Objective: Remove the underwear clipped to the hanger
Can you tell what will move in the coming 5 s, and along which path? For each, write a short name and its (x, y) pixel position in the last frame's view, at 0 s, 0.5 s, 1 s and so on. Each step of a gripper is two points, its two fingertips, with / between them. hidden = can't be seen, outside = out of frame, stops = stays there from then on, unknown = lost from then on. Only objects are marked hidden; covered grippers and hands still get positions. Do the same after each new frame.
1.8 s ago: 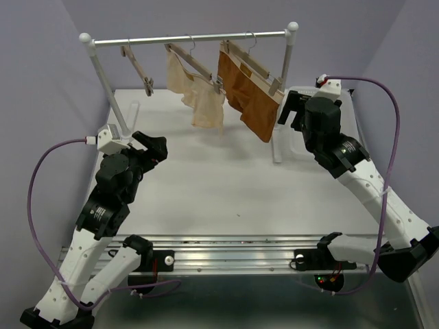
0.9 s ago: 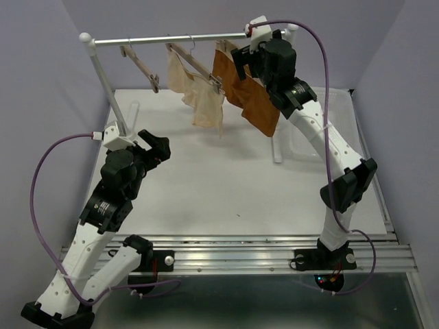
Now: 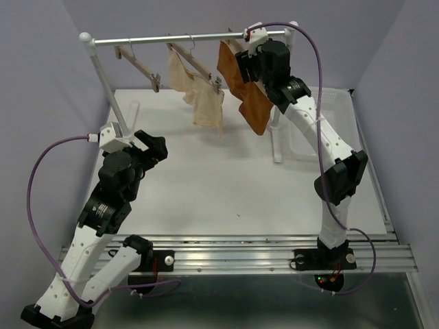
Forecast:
brown underwear with beige waistband: (248, 88) (247, 83) (245, 77) (247, 80) (255, 93) (266, 134) (267, 170) (257, 181) (253, 187) (248, 192) (245, 192)
wooden clip hanger: (251, 61) (249, 58) (249, 56) (252, 58) (260, 71) (269, 111) (270, 144) (259, 157) (252, 162) (247, 165) (247, 165)
robot's left gripper: (142, 149)/(163, 138) (142, 149)/(163, 137) (143, 146)/(164, 135) (146, 143)/(167, 133) (155, 138)/(177, 132) (179, 123)/(201, 128) (203, 115)/(211, 134) (198, 134)/(203, 156) (200, 142)/(203, 164) (209, 145)/(211, 165) (210, 146)/(212, 161)
robot's right gripper: (244, 66)/(262, 58) (247, 66)/(253, 63) (250, 64)/(252, 63) (254, 66)/(257, 65) (260, 82)/(263, 80) (273, 122)/(276, 121) (271, 155)/(273, 153) (263, 169)/(264, 167) (260, 175)/(260, 172) (255, 176)/(255, 173) (254, 176)/(254, 174)

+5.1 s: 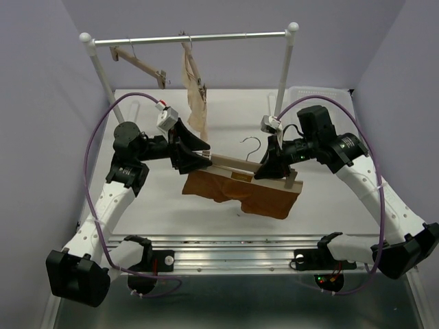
brown underwear with beige waistband: (245, 192) (244, 193) (244, 193) (256, 198) (277, 209) (277, 206) (269, 195) (256, 180) (243, 180) (240, 185) (239, 186)
wooden clip hanger: (247, 165) (246, 164) (246, 164) (246, 164) (245, 163) (244, 156) (249, 136) (251, 114) (242, 111) (238, 114) (239, 114)
robot's left gripper: (210, 147)/(212, 162) (210, 148)/(212, 161) (209, 150)/(211, 162) (209, 153)/(210, 156) (209, 149)/(210, 154) (204, 139)/(211, 155) (186, 140)/(201, 152) (202, 154)/(211, 168) (234, 157)/(240, 171) (247, 152)/(252, 167) (251, 152)/(254, 165)
robot's right gripper: (253, 176)/(253, 173) (252, 175)/(252, 173) (251, 175)/(251, 173) (251, 176)/(251, 173) (251, 174)/(251, 171) (249, 167)/(250, 164) (251, 152)/(252, 151) (247, 128)/(249, 127) (237, 125)/(238, 125) (233, 128)/(234, 128) (233, 128)/(234, 127)

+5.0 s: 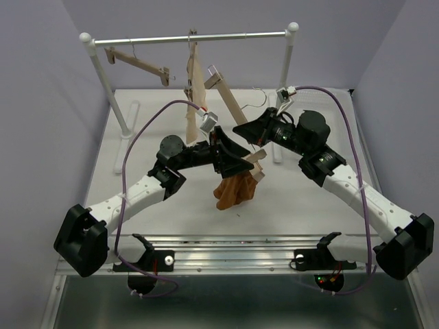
brown underwear with beige waistband: (239, 186) (239, 185) (240, 185) (239, 187) (239, 189) (236, 192) stops
wooden clip hanger: (239, 114) (239, 111) (240, 110) (242, 111) (233, 138) (227, 155) (223, 154) (220, 143) stops
robot's left gripper: (251, 152)/(254, 165) (251, 155)/(254, 165) (250, 161)/(252, 167) (251, 164)/(251, 164) (249, 165)/(249, 165) (247, 170)/(247, 170) (241, 174)/(241, 174) stops
robot's right gripper: (233, 128)/(234, 127) (234, 126)/(235, 126) (235, 124)/(236, 123) (236, 125)/(237, 124) (235, 132)/(243, 131) (243, 144)/(259, 148) (253, 156)/(265, 167) (248, 157)/(257, 171) (244, 153)/(249, 167) (242, 152)/(244, 164) (242, 153)/(244, 164)

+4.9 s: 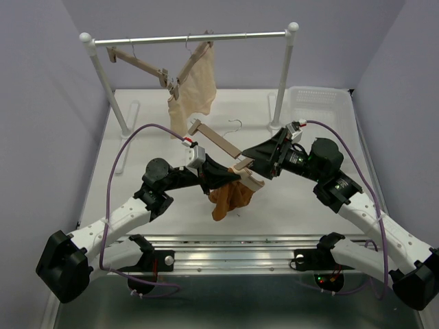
brown underwear with beige waistband: (234, 192) (234, 193) (233, 193) (234, 193) (233, 194) (228, 195) (218, 193) (208, 192) (203, 190) stops
wooden clip hanger: (222, 141) (223, 141) (223, 139) (222, 136) (226, 130) (244, 125) (263, 123) (263, 110) (263, 81) (267, 65) (264, 61)
robot's left gripper: (240, 174)/(240, 174) (240, 175)/(240, 175) (240, 176)/(240, 176) (241, 175)/(241, 175) (241, 175)/(241, 175) (237, 175)/(237, 175) (223, 172)/(223, 172) (213, 171)/(213, 171) (206, 168)/(206, 168) stops
robot's right gripper: (242, 153)/(244, 165) (242, 157)/(244, 164) (244, 158)/(246, 162) (247, 157)/(249, 161) (253, 149)/(254, 152) (263, 145)/(266, 148) (285, 140)/(291, 141) (279, 113)/(287, 113) (282, 85)/(290, 84) (281, 70)/(289, 71) (273, 64)/(282, 65)

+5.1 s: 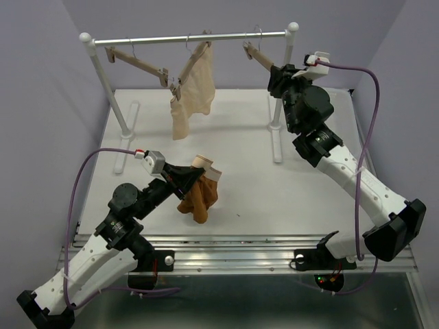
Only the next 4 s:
brown underwear with beige waistband: (200, 189) (200, 190) (199, 187) (201, 184) (207, 183) (225, 164) (307, 124) (323, 105) (316, 118)
wooden clip hanger: (263, 60) (262, 64) (258, 60) (260, 65) (255, 56) (261, 65) (257, 59) (260, 64) (261, 64)
robot's left gripper: (203, 168)/(203, 168) (203, 168)/(203, 168) (201, 166)/(201, 166) (203, 161)/(203, 161) (212, 159)/(212, 159) (201, 151)/(215, 157) (181, 151)/(200, 149) (174, 151)/(195, 148) (168, 149)/(189, 145)
robot's right gripper: (272, 65)/(281, 66) (271, 71)/(279, 72) (273, 80)/(300, 83) (239, 164)/(251, 149) (209, 189)/(214, 170) (225, 155)/(226, 155) (317, 116)/(317, 116) (332, 86)/(347, 93) (329, 105)/(353, 118)

